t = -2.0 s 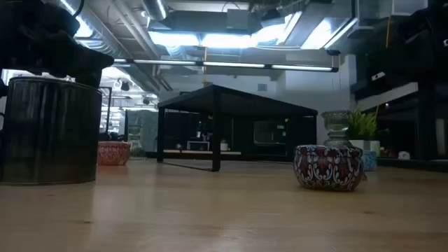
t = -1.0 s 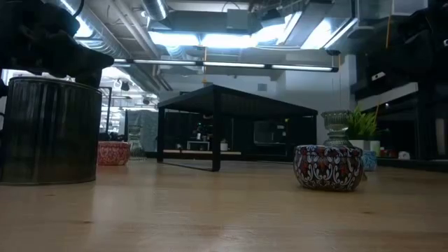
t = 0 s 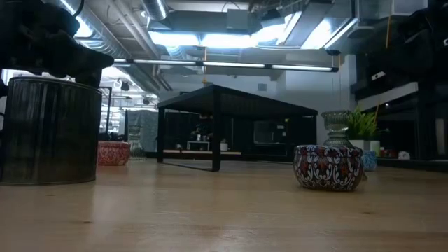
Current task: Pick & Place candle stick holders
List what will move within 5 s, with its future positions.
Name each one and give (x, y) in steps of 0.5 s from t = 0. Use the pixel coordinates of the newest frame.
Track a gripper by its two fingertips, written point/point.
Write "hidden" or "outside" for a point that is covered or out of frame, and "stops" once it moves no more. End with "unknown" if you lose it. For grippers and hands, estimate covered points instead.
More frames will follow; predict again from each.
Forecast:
robot's right gripper: (368, 58)/(366, 59) (368, 48)/(366, 50) (366, 20)/(365, 22) outside outside outside outside outside outside outside (373, 31)/(373, 32)

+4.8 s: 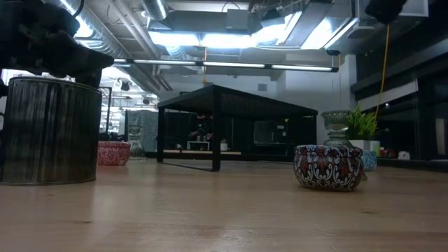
robot's right gripper: (369, 15)/(369, 16) (367, 41)/(367, 42) (371, 61)/(373, 62) (361, 89)/(371, 95) (354, 114)/(369, 120) (344, 132)/(361, 138) (343, 145)/(358, 149) (344, 152)/(352, 153) (345, 153)/(353, 153) (347, 163)/(355, 161) (342, 164)/(352, 162)

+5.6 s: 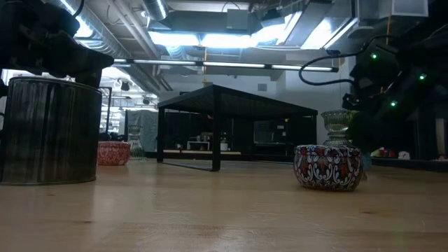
small blue patterned candle tin: (358, 159) (359, 148) (358, 130) (355, 103) (340, 83) (323, 65) (307, 57) (297, 61) (294, 59) (281, 54) (259, 62)
robot's right gripper: (342, 163)/(350, 161) (337, 150)/(346, 151) (350, 133)/(360, 136) (343, 105)/(353, 111) (337, 72)/(348, 80) (315, 56)/(326, 67) (294, 54)/(306, 64) (284, 59)/(296, 69) (284, 58)/(296, 69) (269, 48)/(281, 58) (246, 61)/(258, 69)

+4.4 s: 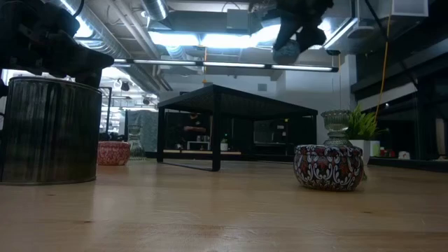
small blue patterned candle tin: (286, 52) (261, 58) (250, 76) (243, 90) (242, 96) stops
robot's right gripper: (275, 50)/(286, 60) (251, 58)/(262, 65) (236, 81)/(249, 86) (230, 90)/(244, 94) (229, 99)/(243, 102) (233, 101)/(246, 104) (232, 101)/(246, 104) (230, 101)/(245, 105) (229, 95)/(245, 100) (234, 58)/(248, 70) (263, 51)/(269, 66)

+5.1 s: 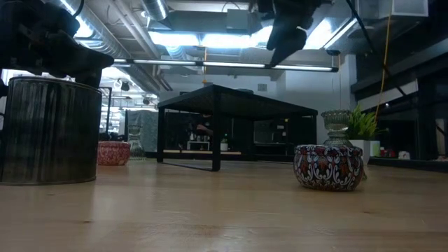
robot's right gripper: (267, 50)/(271, 67) (280, 46)/(273, 66) (285, 1)/(265, 32) outside/(270, 7) outside/(273, 38) (342, 70)/(286, 90) (336, 131)/(284, 136) (326, 149)/(281, 149) (337, 153)/(288, 155) (343, 183)/(293, 177) (331, 162)/(285, 160)

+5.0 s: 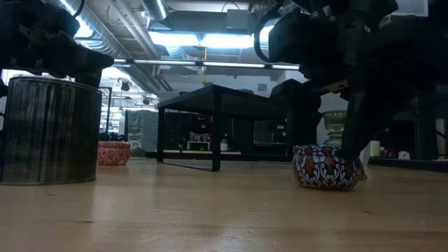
dark red and white floral candle tin: (327, 167) (326, 167) (325, 167) (329, 162) (318, 82) (292, 43) (273, 57) (272, 75) (274, 80) (270, 81) (267, 91)
robot's right gripper: (331, 162)/(285, 160) (333, 167)/(286, 163) (332, 171)/(290, 167) (332, 170)/(293, 166) (325, 75)/(288, 94) (287, 19)/(270, 47) (261, 48)/(262, 65) (267, 75)/(273, 82) (265, 76)/(275, 84) (262, 75)/(273, 82) (256, 91)/(268, 97)

